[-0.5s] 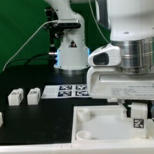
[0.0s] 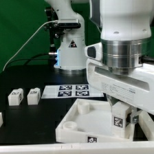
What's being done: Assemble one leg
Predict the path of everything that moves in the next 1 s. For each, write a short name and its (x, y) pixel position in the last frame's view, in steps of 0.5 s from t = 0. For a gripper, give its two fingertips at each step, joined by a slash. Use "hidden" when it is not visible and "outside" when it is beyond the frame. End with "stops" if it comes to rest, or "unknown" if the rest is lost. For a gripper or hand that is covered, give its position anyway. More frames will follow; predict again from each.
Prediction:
gripper: (118, 115)/(130, 121) (113, 113)/(131, 124) (115, 107)/(138, 118)

